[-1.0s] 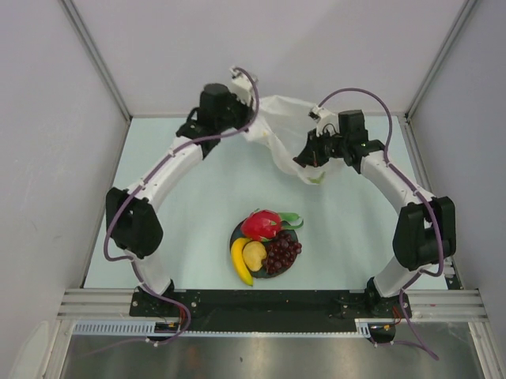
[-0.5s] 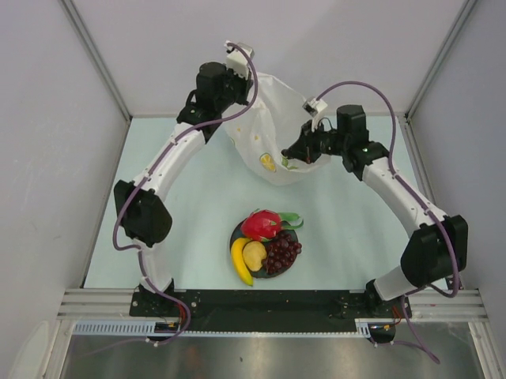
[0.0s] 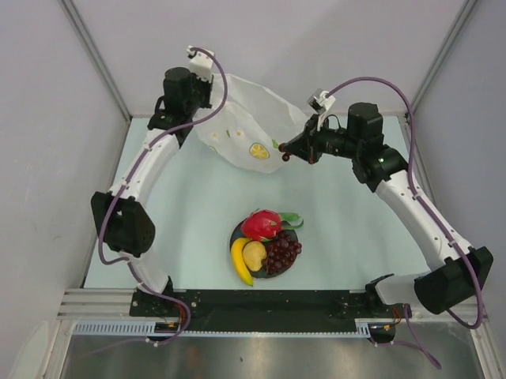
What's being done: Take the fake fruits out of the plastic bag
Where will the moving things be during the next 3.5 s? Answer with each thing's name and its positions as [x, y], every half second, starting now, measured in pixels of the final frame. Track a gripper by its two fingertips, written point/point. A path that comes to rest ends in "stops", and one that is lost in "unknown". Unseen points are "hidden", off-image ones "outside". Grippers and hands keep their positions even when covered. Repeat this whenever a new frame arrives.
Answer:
white plastic bag: [249, 124] [218, 121] [195, 132] stops
small dark red grape sprig: [284, 152] [266, 208] hidden hidden hidden [260, 250] stops
robot's left gripper: [208, 85]/[208, 85] [163, 104]/[196, 116] [146, 159]/[179, 171] [147, 170]/[179, 181] [149, 170]/[180, 181] [150, 171]/[181, 181] [156, 187]/[185, 195] [163, 167]/[191, 178]
robot's right gripper: [283, 147]/[283, 147] [261, 215]/[261, 215] [258, 247]/[258, 247] [258, 248]/[258, 248] [258, 251]/[258, 242] [266, 222]/[269, 211] [325, 179]/[350, 167] [326, 179]/[354, 170]

